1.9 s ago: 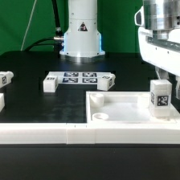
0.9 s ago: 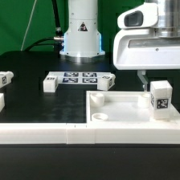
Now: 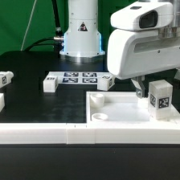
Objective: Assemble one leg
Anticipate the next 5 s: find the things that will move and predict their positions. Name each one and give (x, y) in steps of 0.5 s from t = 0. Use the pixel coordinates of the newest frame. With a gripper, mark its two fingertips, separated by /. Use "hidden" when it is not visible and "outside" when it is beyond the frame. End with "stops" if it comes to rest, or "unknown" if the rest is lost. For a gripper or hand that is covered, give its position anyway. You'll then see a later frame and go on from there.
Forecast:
gripper: (146, 96)/(174, 89) (153, 94)/(167, 91) (152, 94)/(167, 92) (152, 93)/(168, 93) (156, 92)/(169, 95) (161, 91)/(169, 96) (156, 89)/(175, 98) (151, 91)/outside (150, 93)/outside (150, 94)/(178, 91) (154, 94)/(170, 93)

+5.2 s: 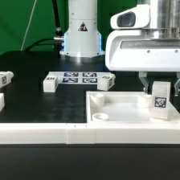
gripper: (154, 94)/(170, 94) (155, 93)/(169, 96) (164, 92)/(171, 97) (164, 91)/(172, 99) (157, 89)/outside (149, 93)/outside (145, 95)/outside (153, 95)/(170, 95) (151, 95)/(166, 97) (153, 93)/(160, 97) (156, 93)/(159, 97)

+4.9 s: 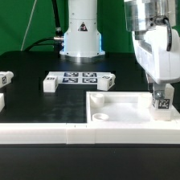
gripper: (155, 93)/(159, 97) (153, 89)/(166, 99) (148, 91)/(178, 98) (148, 92)/outside (151, 94)/(174, 94) (153, 94)/(170, 94) (154, 93)/(168, 95) (159, 92)/(168, 96) (164, 92)/(165, 97) (162, 90)/(168, 100) (155, 89)/outside

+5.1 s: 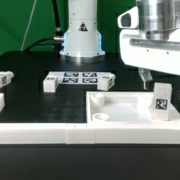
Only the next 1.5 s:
gripper: (153, 90)/outside (149, 90)/outside (151, 92)/(174, 93) (151, 92)/(168, 93)

